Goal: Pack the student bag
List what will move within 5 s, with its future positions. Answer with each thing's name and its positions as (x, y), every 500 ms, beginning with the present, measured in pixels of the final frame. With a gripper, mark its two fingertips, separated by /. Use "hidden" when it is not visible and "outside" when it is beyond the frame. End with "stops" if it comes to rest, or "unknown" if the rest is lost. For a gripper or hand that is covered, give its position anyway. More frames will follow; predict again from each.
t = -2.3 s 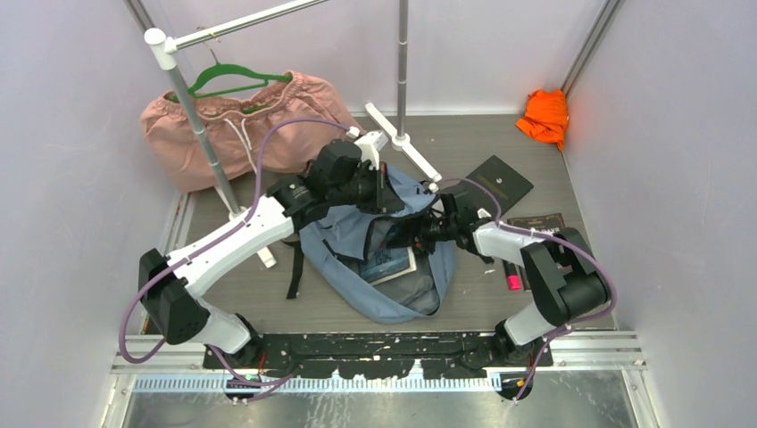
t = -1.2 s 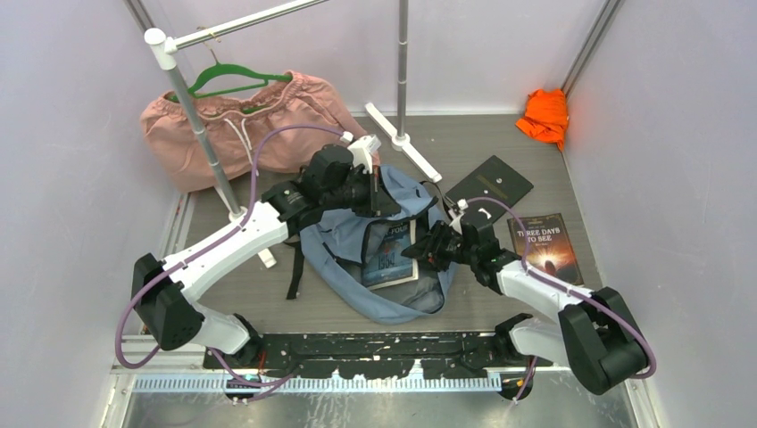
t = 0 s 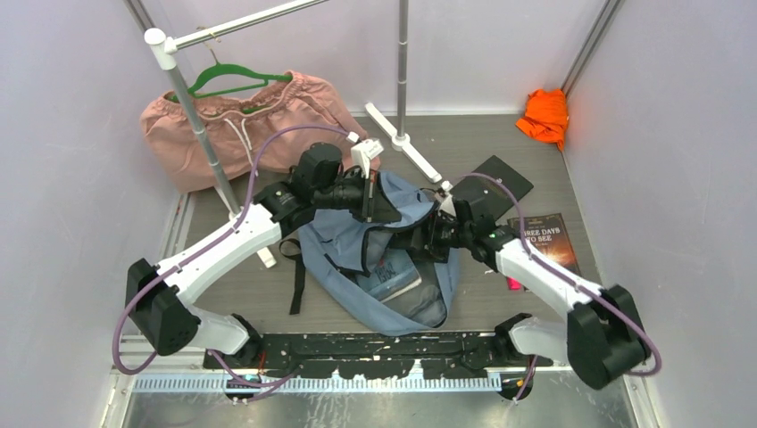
blue book: (384, 270) (385, 270) (386, 269) (381, 261) (371, 249) (366, 244) (363, 241) hidden (358, 239) hidden hidden
robot's left gripper: (400, 216)/(401, 216) (402, 216)/(402, 216) (400, 222)/(400, 222) (401, 228)/(402, 228) (404, 231)/(404, 232) (402, 232)/(403, 232) (399, 228)/(399, 228) (392, 226)/(393, 226) (391, 221)/(392, 221) (384, 226)/(384, 226) (381, 240)/(381, 240)
robot's right gripper: (391, 246)/(412, 256) (416, 261)/(421, 264) (413, 296)/(413, 296) (415, 283)/(415, 283) (399, 256)/(399, 256) (408, 258)/(408, 258) (397, 259)/(397, 259) (397, 241)/(399, 242) (460, 246)/(470, 251) (501, 223)/(512, 240) (502, 220)/(516, 242)

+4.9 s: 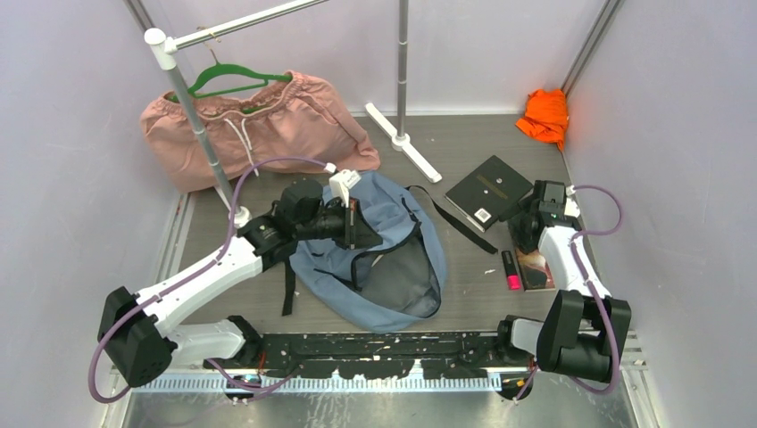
robot's left gripper: (381, 239)/(381, 239) (383, 241)/(384, 242) (376, 253)/(377, 253) (370, 241)/(377, 245) (386, 197)/(409, 207) (442, 193)/(468, 200) (458, 186)/(483, 192) (460, 183)/(484, 189) (460, 177)/(483, 189) (458, 182)/(481, 192) (467, 186)/(482, 190)
robot's right gripper: (502, 221)/(516, 242) (501, 203)/(516, 225) (496, 192)/(511, 214) (494, 193)/(509, 215) (502, 191)/(516, 213) (511, 183)/(525, 207) (508, 192)/(521, 215) (509, 185)/(521, 208) (509, 181)/(519, 204) stops

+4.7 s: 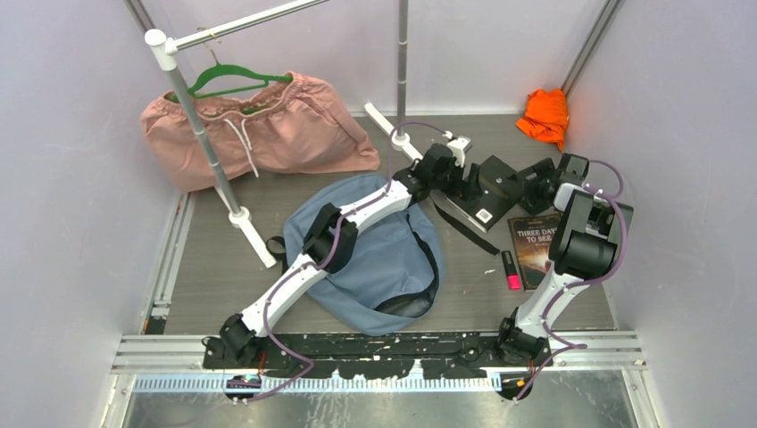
black book with gold moon: (488, 192) (487, 189) (484, 188) (481, 184) (484, 172) (483, 173) (480, 173) (476, 174) (475, 187) (465, 205) (441, 191)
robot's left gripper: (462, 185)/(483, 194) (470, 183)/(481, 185) (476, 181)/(477, 181) (470, 179)/(471, 179) (466, 163)/(466, 163) (464, 163)/(464, 163) (457, 162)/(457, 161) (448, 158)/(452, 151) (431, 169)/(450, 167) (404, 163)/(432, 165) (398, 172)/(424, 159)
robot's right gripper: (508, 179)/(518, 202) (511, 174)/(517, 197) (500, 177)/(505, 201) (498, 175)/(506, 201) (505, 183)/(515, 208) (489, 177)/(493, 201) (465, 168)/(469, 187) (469, 171)/(470, 175) (468, 185)/(472, 188) (461, 226)/(468, 225) (457, 209)/(463, 205)

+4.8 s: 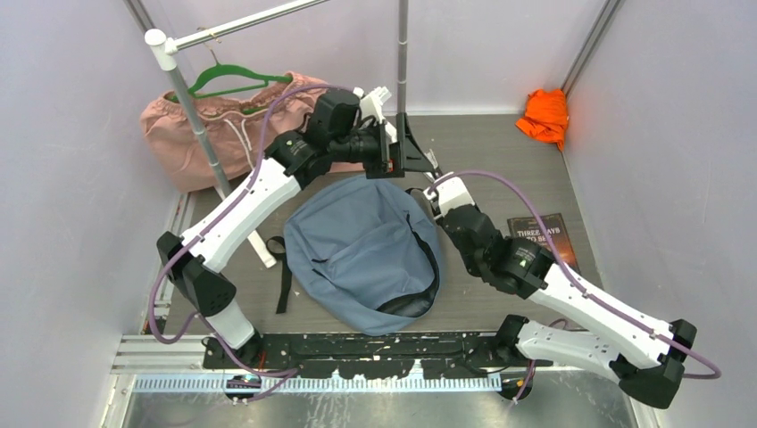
black book with gold moon: (441, 192) (440, 190) (436, 193) (436, 192) (423, 188) (397, 186) (385, 195) (386, 183) (400, 172) stops
robot's left gripper: (404, 173)/(431, 166) (395, 168)/(416, 145) (409, 186)/(425, 164) (415, 189)/(418, 185) (406, 180)/(409, 178) (375, 185)/(379, 185) (364, 188)/(368, 188) (362, 181)/(365, 180) (374, 164)/(375, 163) stops
robot's right gripper: (458, 213)/(465, 209) (450, 204)/(456, 200) (445, 202)/(450, 198) (445, 204)/(450, 200) (430, 223)/(466, 203) (430, 250)/(465, 235) (412, 223)/(445, 220) (437, 180)/(444, 195) (445, 174)/(434, 182) (441, 181)/(428, 184) (431, 186)/(428, 187)

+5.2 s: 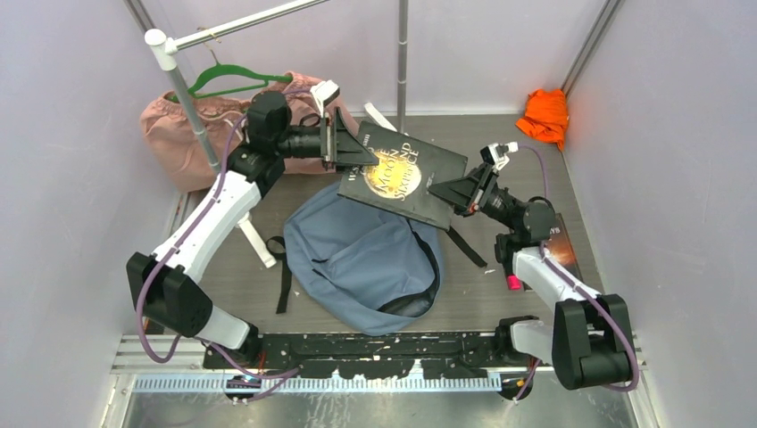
blue backpack: (365, 253) (365, 253) (365, 253) (365, 253) (365, 253) (372, 254) (378, 255) stops
black book with gold moon: (402, 175) (450, 166) (481, 205) (494, 225) (493, 229) (473, 240) (452, 252) (429, 256) (401, 247) (381, 241) (378, 242)
robot's left gripper: (375, 166)/(378, 160) (363, 214)/(387, 228) (398, 295)/(417, 331) (399, 280)/(416, 310) (396, 270)/(397, 271) (369, 211)/(370, 212) (412, 205)/(413, 206) (421, 209)/(422, 209) (426, 214)/(427, 215) (417, 212)/(418, 213) (404, 205)/(406, 205)
robot's right gripper: (431, 186)/(428, 188) (470, 173)/(469, 177) (496, 208)/(499, 214) (495, 225)/(499, 231) (493, 227)/(497, 233) (478, 222)/(482, 227) (462, 246)/(466, 249) (456, 253)/(459, 257) (392, 251)/(396, 253) (372, 244)/(376, 247) (381, 241)/(398, 255)

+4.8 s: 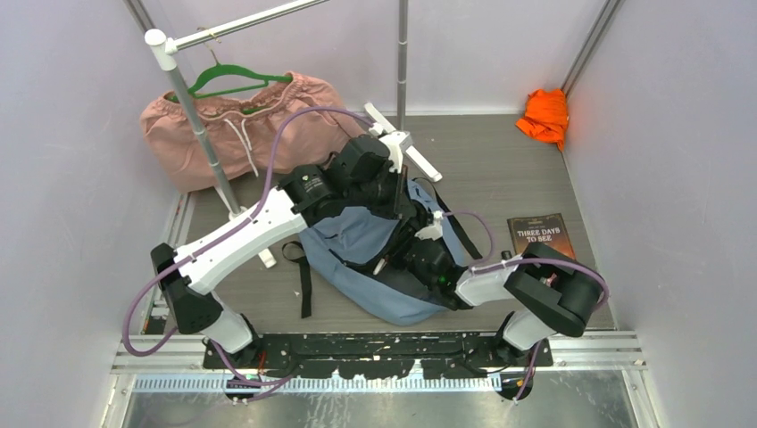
robot's left gripper: (413, 211)/(414, 211) (399, 203)/(400, 203) (398, 203)/(399, 203) (399, 206)/(400, 206) (396, 209)/(397, 209) (399, 235)/(400, 235) (408, 255)/(411, 255) (397, 244)/(423, 255) (402, 236)/(428, 246) (405, 239)/(430, 248) (408, 238)/(433, 247)
robot's right gripper: (370, 237)/(375, 242) (389, 245)/(410, 261) (405, 258)/(410, 262) (398, 263)/(401, 265) (437, 242)/(444, 246) (499, 225)/(520, 237) (514, 218)/(535, 239) (558, 220)/(575, 250) (554, 236)/(567, 265) (542, 220)/(553, 248) (560, 228)/(567, 262)

